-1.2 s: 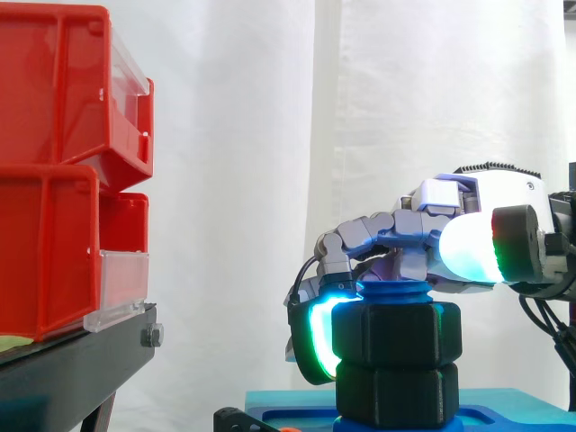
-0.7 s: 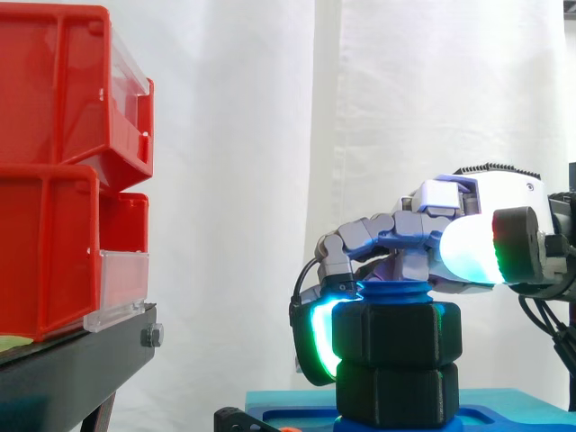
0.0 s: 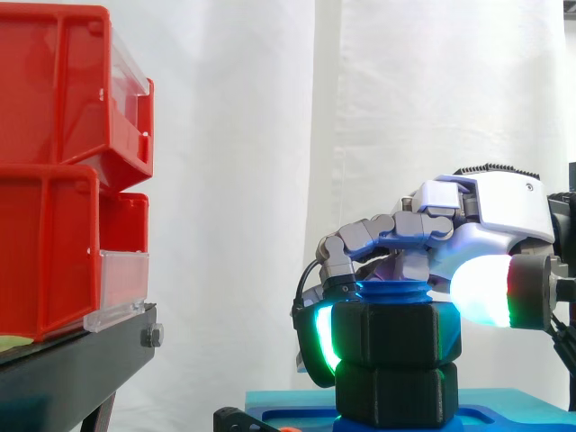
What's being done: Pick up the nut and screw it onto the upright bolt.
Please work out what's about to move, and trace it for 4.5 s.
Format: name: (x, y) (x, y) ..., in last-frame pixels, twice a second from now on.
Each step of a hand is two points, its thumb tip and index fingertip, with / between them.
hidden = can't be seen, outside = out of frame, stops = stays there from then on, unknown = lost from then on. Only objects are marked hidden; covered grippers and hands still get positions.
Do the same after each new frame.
five-fingered robot hand: (455, 289)/(337, 371) (460, 297)/(342, 374) (463, 311)/(342, 374) (464, 313)/(342, 374) (464, 313)/(342, 374) (464, 313)/(326, 371) (468, 251)/(310, 298) (474, 180)/(299, 218) (485, 137)/(309, 185) (485, 80)/(327, 168)

